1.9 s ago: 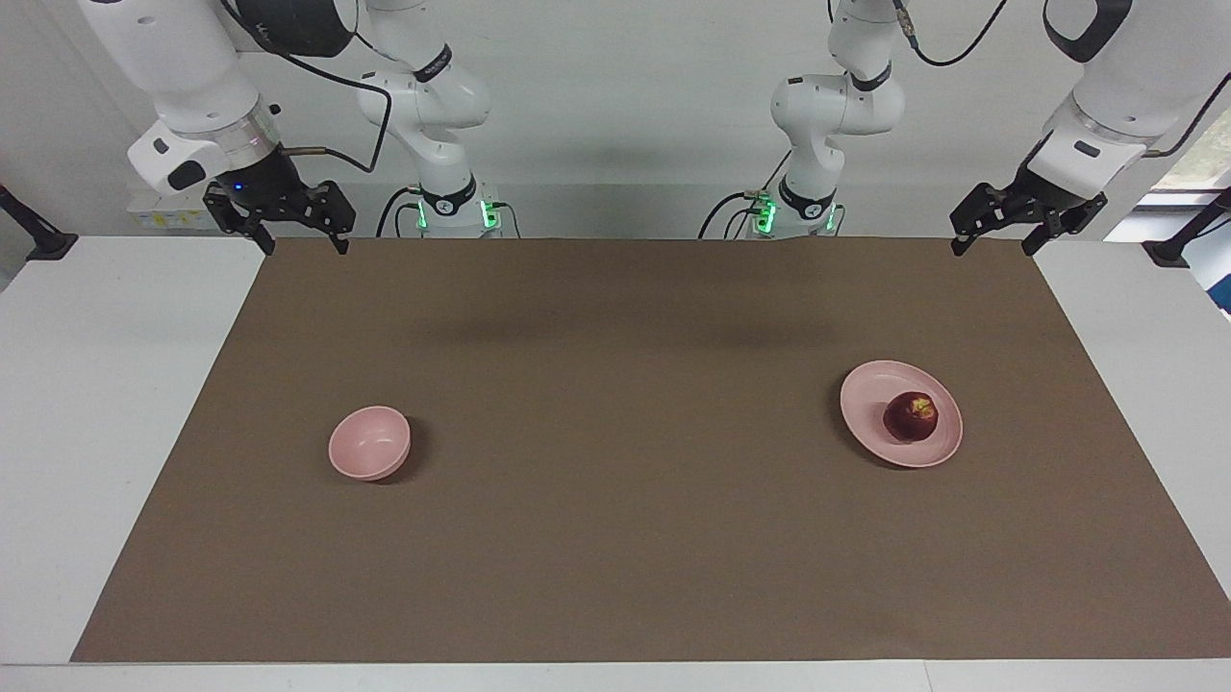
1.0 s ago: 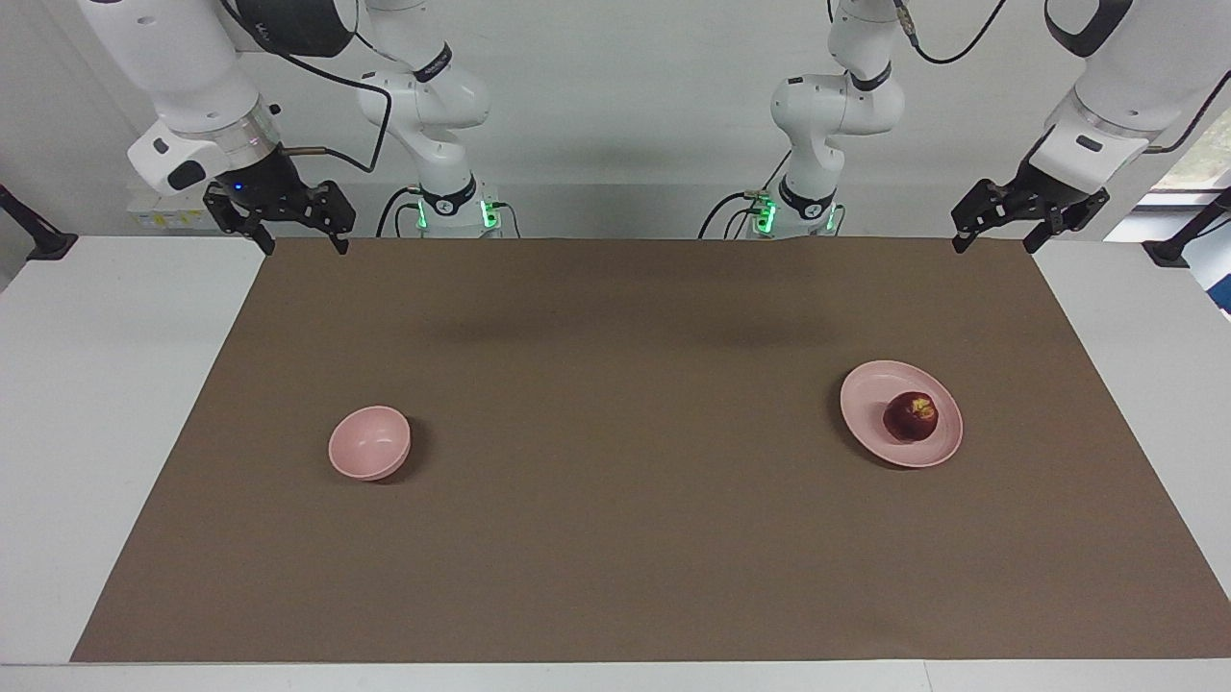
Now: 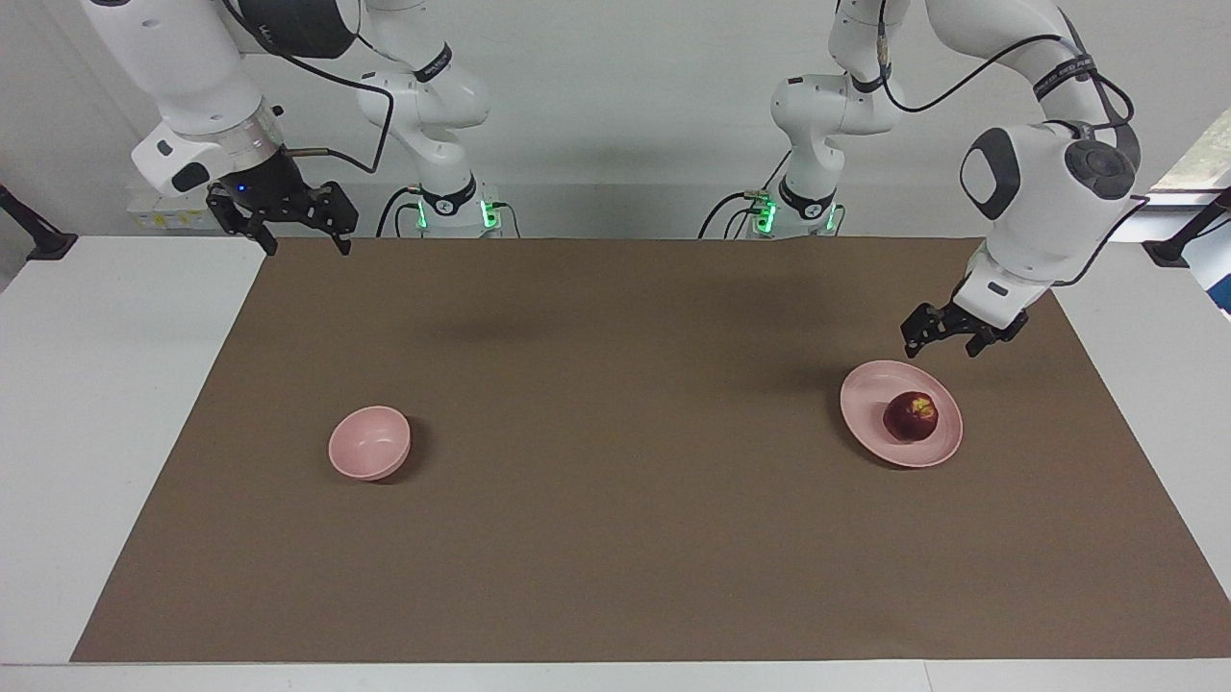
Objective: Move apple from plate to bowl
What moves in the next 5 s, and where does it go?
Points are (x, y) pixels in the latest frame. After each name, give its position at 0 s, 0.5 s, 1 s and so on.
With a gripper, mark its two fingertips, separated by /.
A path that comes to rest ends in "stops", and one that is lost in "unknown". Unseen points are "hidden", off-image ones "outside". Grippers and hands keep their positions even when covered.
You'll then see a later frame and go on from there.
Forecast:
red apple: (912, 415) (912, 415) (912, 415) (913, 414) (916, 407) (898, 389) (856, 379) (737, 346) (712, 336) (631, 339) (608, 324)
robot's left gripper: (913, 354)/(969, 353) (897, 402)/(951, 399) (894, 420)/(947, 417) (897, 423)/(938, 421) (905, 415)/(944, 413) (882, 393)/(918, 389) (811, 385)/(836, 370) (739, 364)/(754, 339) (709, 358)/(714, 328) (640, 356)/(639, 325) (617, 340)/(616, 306)
robot's right gripper: (275, 249)/(343, 248) (275, 249)/(343, 249) (276, 249)/(344, 249) (278, 249)/(346, 248) (291, 249)/(359, 247) (307, 247)/(372, 242) (362, 273)/(411, 258) (441, 346)/(477, 318) (531, 342)/(555, 307) (566, 324)/(581, 281) (578, 313)/(592, 269)

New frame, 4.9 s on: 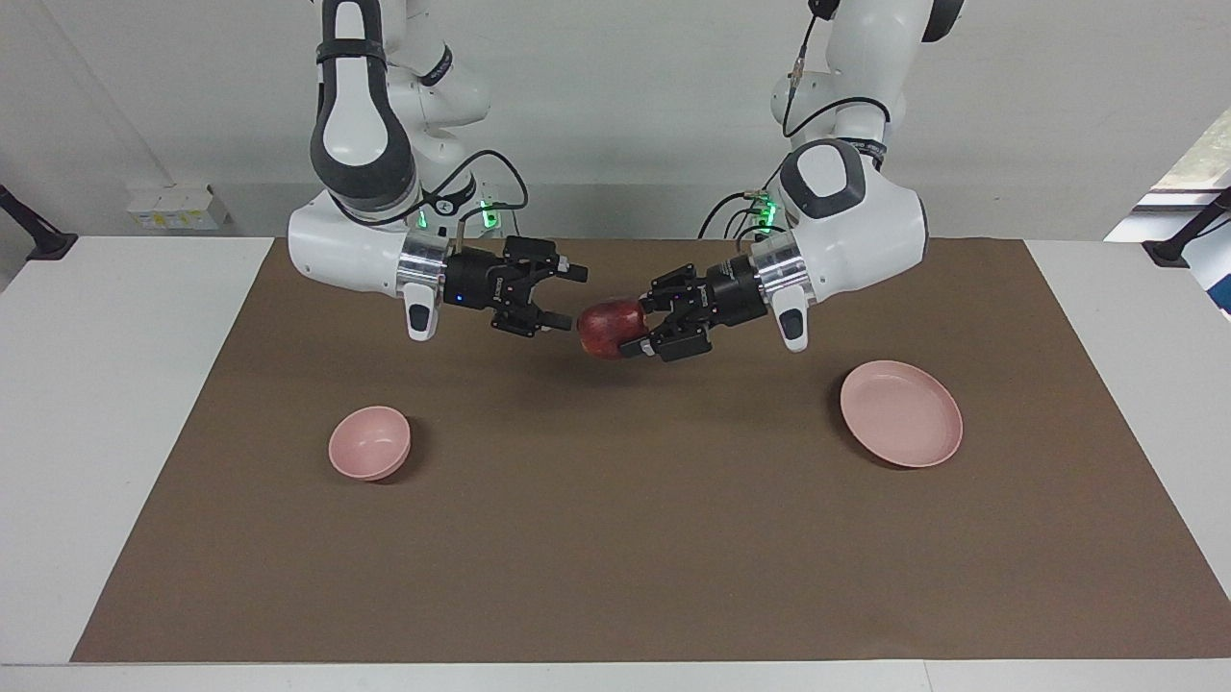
red apple: (612, 329) (585, 294) (588, 282) (587, 279) (586, 279) (582, 283) (557, 298) (486, 335) (407, 380) (359, 417) (366, 434)
robot's left gripper: (619, 342)/(617, 309) (596, 315)/(600, 283) (596, 303)/(603, 273) (592, 297)/(600, 267) (592, 296)/(600, 266) (596, 290)/(610, 254) (639, 310)/(665, 285) (676, 329)/(716, 313) (776, 342)/(826, 335) (858, 341)/(918, 342) (895, 331)/(957, 333)
robot's right gripper: (576, 316)/(589, 271) (583, 310)/(597, 264) (582, 309)/(595, 262) (586, 304)/(597, 258) (588, 302)/(598, 259) (583, 308)/(596, 267) (540, 326)/(566, 288) (465, 362)/(503, 332) (379, 397)/(427, 373) (325, 434)/(376, 411) (343, 455)/(391, 433)

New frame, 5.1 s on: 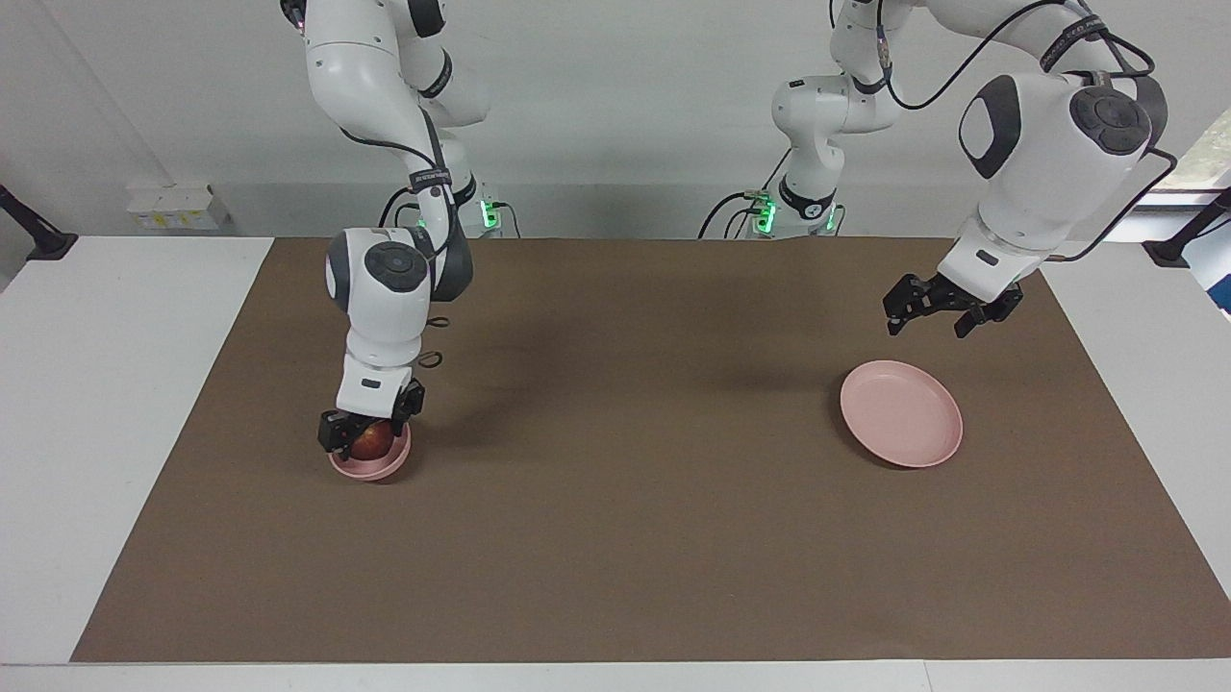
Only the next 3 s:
robot's left gripper: (896, 331)/(958, 332) (915, 313)/(980, 314) (924, 271)/(991, 274) (939, 251)/(1007, 255) (945, 231)/(1015, 235) stops
robot's right gripper: (343, 455)/(391, 434) (339, 454)/(392, 431) (338, 453)/(392, 430) (346, 411)/(405, 390) (370, 334)/(435, 328) (325, 271)/(393, 272) (293, 261)/(361, 264)

